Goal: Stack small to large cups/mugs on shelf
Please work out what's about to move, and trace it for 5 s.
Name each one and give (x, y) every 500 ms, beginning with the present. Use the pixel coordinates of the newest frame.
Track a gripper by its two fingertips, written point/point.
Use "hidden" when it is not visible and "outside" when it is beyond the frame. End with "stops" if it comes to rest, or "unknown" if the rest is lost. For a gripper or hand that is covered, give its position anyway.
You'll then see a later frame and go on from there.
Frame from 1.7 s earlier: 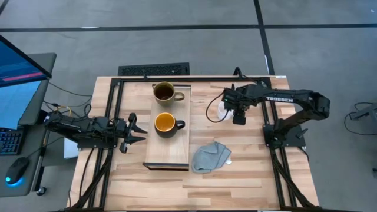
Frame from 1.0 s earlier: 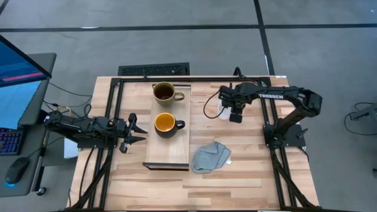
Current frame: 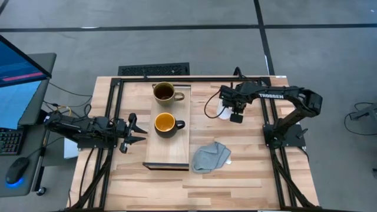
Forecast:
white mug: (226, 110) (226, 111) (226, 112) (226, 111) (226, 111) (224, 112) (224, 112) (224, 112) (223, 110) (220, 112) (215, 128)
robot's right gripper: (236, 110)/(236, 108) (236, 112)/(236, 110) (236, 113)/(236, 110) (236, 113)/(236, 110) (235, 114)/(237, 109) (234, 114)/(234, 110) (233, 113)/(232, 111) (233, 113)/(233, 111) (233, 110)/(233, 108) (231, 113)/(231, 110) (226, 125)/(226, 123)

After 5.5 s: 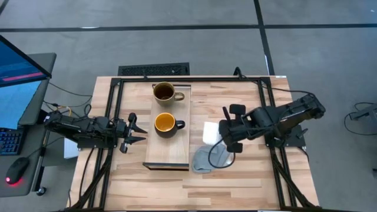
white mug: (213, 134) (203, 140) (182, 145) (180, 147) (179, 149) stops
robot's right gripper: (226, 129)/(226, 129) (214, 132)/(214, 132) (193, 135)/(193, 134) (189, 140)/(189, 139) (190, 139)/(190, 138) (188, 143)/(188, 143) (189, 143)/(189, 143) (190, 141)/(190, 141) (190, 138)/(190, 137) (187, 138)/(187, 138) (187, 141)/(187, 139)

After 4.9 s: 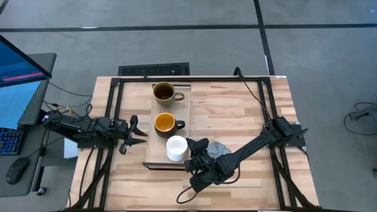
white mug: (177, 148) (178, 150) (177, 151) (176, 152) (174, 152) (172, 151) (170, 151) (169, 150) stops
robot's right gripper: (187, 140)/(187, 139) (187, 142)/(187, 141) (187, 142)/(187, 141) (187, 144)/(187, 140) (185, 148)/(185, 144) (182, 155)/(183, 151) (179, 154)/(180, 150) (177, 155)/(178, 150) (178, 153)/(178, 149) (176, 154)/(176, 149) (174, 156)/(174, 151)

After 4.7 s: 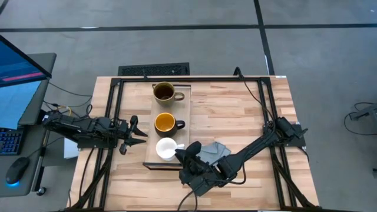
robot's right gripper: (176, 154)/(176, 149) (174, 155)/(174, 150) (171, 157)/(171, 152) (167, 161)/(167, 156) (176, 152)/(176, 148) (186, 143)/(187, 139) (185, 141)/(186, 137) (184, 145)/(184, 140) (196, 138)/(197, 133) (209, 128)/(212, 123) (213, 123)/(216, 118)

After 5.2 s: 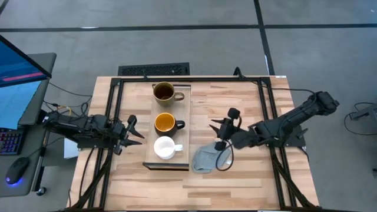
robot's left gripper: (144, 139)/(142, 143) (143, 136)/(141, 141) (143, 133)/(141, 138) (144, 129)/(143, 134) (145, 126)/(144, 131) (145, 127)/(143, 132) (145, 127)/(144, 132) (145, 127)/(144, 131) (146, 127)/(145, 132) (145, 128)/(144, 133) (147, 119)/(147, 124)
robot's right gripper: (210, 125)/(212, 120) (212, 123)/(214, 118) (216, 121)/(217, 116) (220, 112)/(221, 107) (224, 104)/(225, 100) (230, 107)/(231, 102) (236, 108)/(237, 104) stops

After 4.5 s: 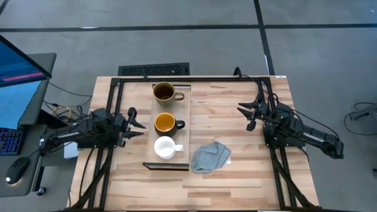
robot's left gripper: (145, 128)/(144, 133) (147, 119)/(147, 124) (147, 113)/(147, 117) stops

